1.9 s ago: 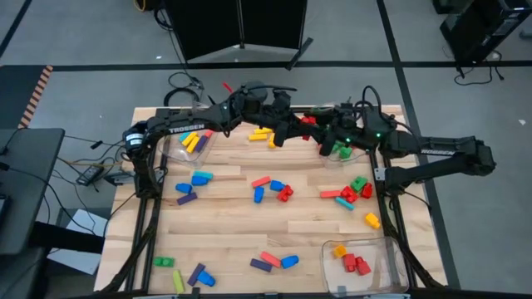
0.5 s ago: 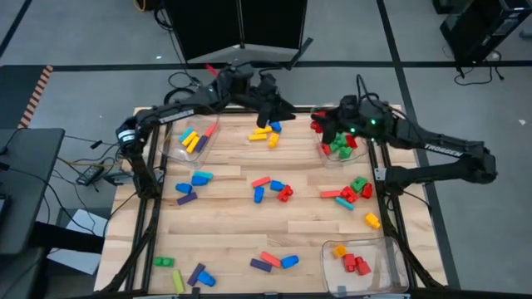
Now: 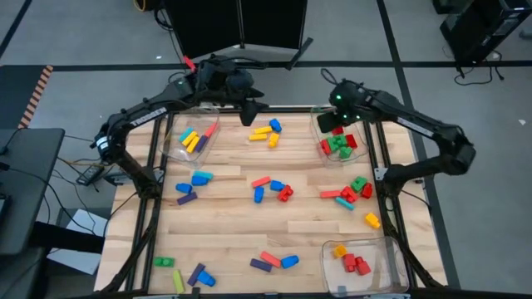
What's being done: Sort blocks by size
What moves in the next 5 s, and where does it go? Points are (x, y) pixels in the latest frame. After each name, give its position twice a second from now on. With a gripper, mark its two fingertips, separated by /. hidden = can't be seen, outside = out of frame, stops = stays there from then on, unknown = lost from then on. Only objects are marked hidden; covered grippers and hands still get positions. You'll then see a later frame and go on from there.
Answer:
red toy brick: (336, 126) (329, 137) (327, 140) hidden hidden hidden hidden (327, 140) stops
robot's left gripper: (262, 96)/(267, 106) (240, 111)/(246, 120) (230, 117)/(236, 126) (222, 117)/(229, 127) (215, 127)/(223, 137) (218, 137)/(225, 148) (216, 146)/(222, 158) (216, 146)/(222, 158) (216, 146)/(222, 158) (217, 146)/(222, 158) (224, 141)/(229, 153)
robot's right gripper: (327, 122)/(333, 120) (321, 136)/(327, 134) (318, 134)/(329, 131) (316, 126)/(325, 124) (290, 142)/(297, 136) (271, 167)/(275, 158) (270, 185)/(275, 173) (267, 185)/(272, 172) (274, 194)/(277, 181) (277, 188)/(278, 182) (299, 178)/(303, 172)

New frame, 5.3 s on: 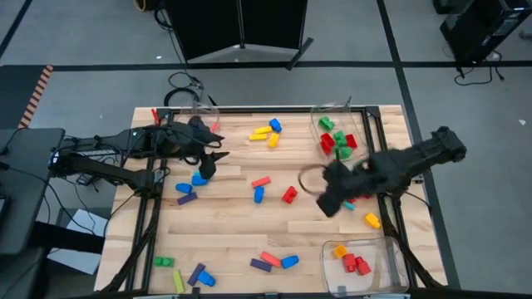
robot's left gripper: (225, 139)/(229, 153) (231, 135)/(235, 149) (232, 136)/(236, 150) (232, 135)/(237, 149) (232, 135)/(236, 149) (232, 135)/(237, 149) (232, 137)/(236, 151) (235, 135)/(239, 150) (234, 131)/(240, 148) (241, 134)/(250, 150) (254, 155)/(268, 165)
robot's right gripper: (326, 199)/(332, 194) (357, 255)/(364, 251) (368, 266)/(374, 262) (368, 265)/(375, 260) (370, 267)/(379, 259) (372, 249)/(378, 244) (347, 225)/(352, 220) (337, 212)/(342, 208) (337, 212)/(342, 207) (342, 210)/(347, 205) (351, 210)/(356, 204)

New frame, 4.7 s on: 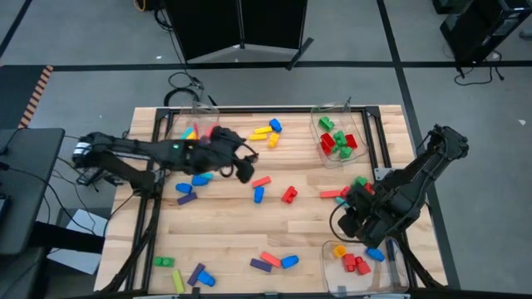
blue toy brick: (258, 194) (258, 194) (258, 194) hidden hidden hidden hidden hidden (284, 190) (288, 195) (293, 190)
robot's left gripper: (248, 140)/(259, 154) (256, 170)/(270, 176) (252, 187)/(266, 191) (253, 192)/(267, 196) (256, 191)/(263, 193) (258, 192)/(264, 194) (266, 180)/(272, 183) (281, 174)/(285, 181) (284, 195)/(286, 203) (289, 201)/(289, 209) (297, 186)/(298, 194)
robot's right gripper: (346, 210)/(351, 205) (355, 210)/(359, 204) (359, 214)/(363, 207) (358, 213)/(362, 207) (359, 214)/(363, 207) (356, 214)/(360, 207) (357, 217)/(361, 211) (354, 218)/(361, 211) (328, 215)/(343, 205) (309, 206)/(323, 196) (314, 194)/(324, 177)

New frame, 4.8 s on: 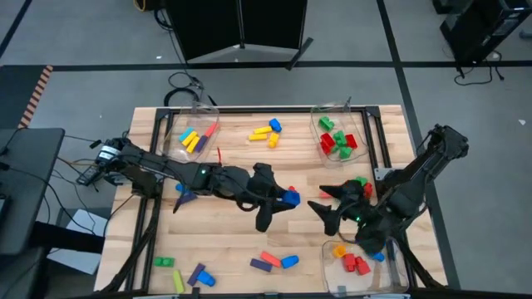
blue toy brick: (291, 199) (297, 178) (298, 167) (299, 168) (299, 168) (299, 169) (301, 170) (316, 175) (343, 209) (354, 253) (352, 277)
robot's left gripper: (295, 196)/(295, 204) (302, 174)/(303, 181) (302, 166)/(304, 173) (303, 167)/(304, 174) (303, 167)/(304, 174) (303, 168)/(304, 176) (303, 168)/(304, 181) (298, 169)/(300, 183) (282, 172)/(286, 185) (275, 181)/(278, 195) (273, 185)/(275, 198)
robot's right gripper: (309, 202)/(320, 187) (323, 182)/(329, 162) (306, 173)/(307, 154) (292, 167)/(292, 152) (287, 170)/(287, 160) (288, 171)/(287, 164) (288, 173)/(287, 166) (305, 170)/(305, 163) (333, 202)/(336, 198) (346, 251)/(352, 250) (343, 270)/(350, 268)

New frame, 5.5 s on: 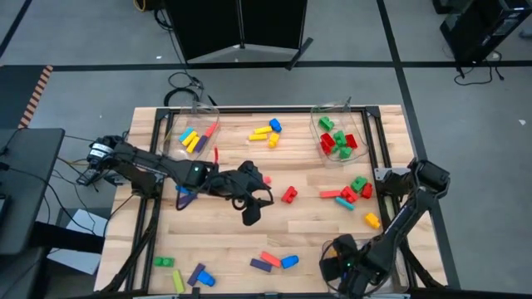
blue toy brick: (289, 262) (289, 262) (289, 262) (289, 262) (289, 262) (289, 262) hidden hidden hidden (302, 226) (316, 226)
robot's left gripper: (271, 189)/(273, 202) (268, 196)/(270, 209) (268, 206)/(268, 221) (277, 211)/(281, 227) (288, 231)/(292, 246) (294, 251)/(299, 265) (290, 253)/(294, 267) (287, 254)/(291, 265) (289, 256)/(291, 263) (288, 232)/(292, 238) (317, 223)/(321, 230)
robot's right gripper: (335, 268)/(343, 266) (336, 267)/(346, 264) (354, 242)/(362, 239) (363, 221)/(370, 216) (364, 222)/(369, 215) (361, 219)/(366, 211) (360, 217)/(365, 209) (360, 217)/(365, 209) (359, 216)/(364, 208) (357, 215)/(362, 207) (346, 222)/(351, 211)

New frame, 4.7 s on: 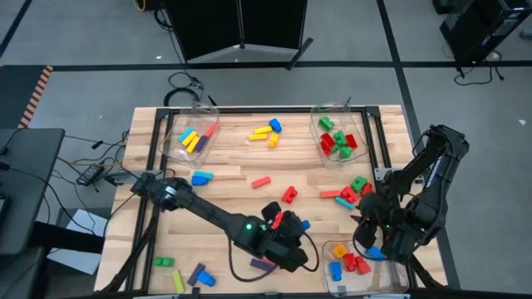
blue toy brick: (302, 226) (325, 227) (346, 215) (353, 212) (355, 212) (356, 213) (355, 216) (354, 216) (347, 224) hidden hidden
robot's left gripper: (298, 224)/(302, 231) (323, 224)/(327, 232) (346, 213)/(350, 221) (354, 209)/(358, 218) (357, 207)/(360, 216) (358, 211)/(361, 220) (358, 214)/(362, 229) (342, 202)/(346, 218) (318, 197)/(321, 213) (299, 200)/(301, 215) (261, 194)/(263, 207)
robot's right gripper: (352, 217)/(357, 208) (347, 232)/(350, 217) (349, 232)/(347, 211) (352, 226)/(348, 204) (353, 221)/(349, 202) (351, 219)/(349, 208) (352, 222)/(349, 211) (349, 217)/(348, 207) (345, 219)/(344, 211) (343, 251)/(347, 246) (374, 281)/(381, 278)

